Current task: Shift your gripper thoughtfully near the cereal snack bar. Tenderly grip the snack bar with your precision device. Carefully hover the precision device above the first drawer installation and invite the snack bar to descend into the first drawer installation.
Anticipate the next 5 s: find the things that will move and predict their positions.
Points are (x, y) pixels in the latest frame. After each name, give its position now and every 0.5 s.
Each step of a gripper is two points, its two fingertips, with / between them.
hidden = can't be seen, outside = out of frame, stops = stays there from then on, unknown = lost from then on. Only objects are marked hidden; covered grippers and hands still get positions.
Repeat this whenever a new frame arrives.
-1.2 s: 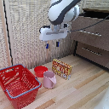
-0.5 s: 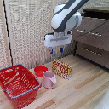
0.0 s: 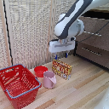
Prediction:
yellow and red cereal snack box: (62, 69) (62, 69) (62, 69) (62, 68) (62, 61) (63, 49) (64, 35) (66, 22) (69, 10) (77, 1) (90, 0)
gripper: (66, 57)/(57, 58) (66, 62)/(58, 64) (65, 66)/(58, 68) (63, 66)/(61, 67) (63, 58)/(61, 58) (64, 46)/(61, 46) (65, 34)/(62, 34) (66, 20)/(63, 20) (70, 7)/(67, 7) outside outside

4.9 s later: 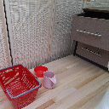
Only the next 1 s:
yellow and red cereal snack box: (89, 0) (95, 1) (100, 2)

